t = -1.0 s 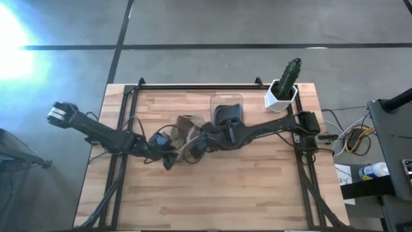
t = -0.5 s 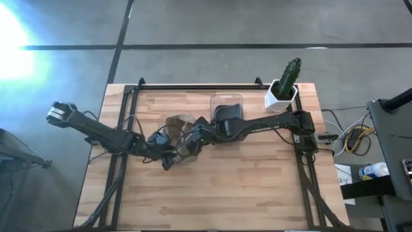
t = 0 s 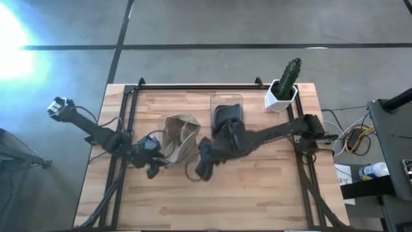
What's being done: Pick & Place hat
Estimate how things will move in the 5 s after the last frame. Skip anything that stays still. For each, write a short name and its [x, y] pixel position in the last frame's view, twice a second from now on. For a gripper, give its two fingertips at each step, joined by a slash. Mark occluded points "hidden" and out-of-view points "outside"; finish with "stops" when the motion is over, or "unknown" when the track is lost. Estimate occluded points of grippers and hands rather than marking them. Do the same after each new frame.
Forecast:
beige hat: [180, 139] [177, 137] [179, 125] [183, 122] stops
clear plastic container: [176, 138] [175, 135] [177, 124] [180, 119] stops
robot's left gripper: [165, 157]/[167, 163] [151, 165]/[155, 170] [153, 145]/[158, 150] [164, 142]/[168, 148] [165, 152]/[164, 160] [161, 152]/[158, 159] [160, 142]/[158, 149] [157, 130]/[157, 136] [157, 130]/[157, 135] [157, 131]/[157, 137] [159, 133]/[158, 141]
robot's right gripper: [199, 165]/[204, 159] [178, 178]/[183, 173] [167, 161]/[173, 156] [176, 152]/[182, 147] [190, 153]/[194, 144] [225, 142]/[230, 135] [241, 134]/[245, 127] [245, 138]/[246, 132] [250, 141]/[251, 135] [252, 146]/[253, 139] [252, 146]/[253, 139]

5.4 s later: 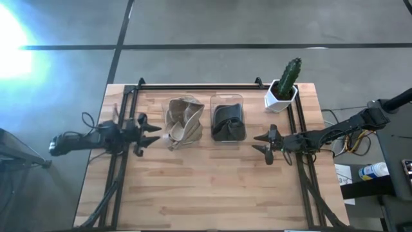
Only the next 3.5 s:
robot's right gripper: [252, 146]/[253, 139] [252, 146]/[253, 139] [252, 146]/[253, 139] [251, 143]/[253, 138] [260, 150]/[258, 142] stops

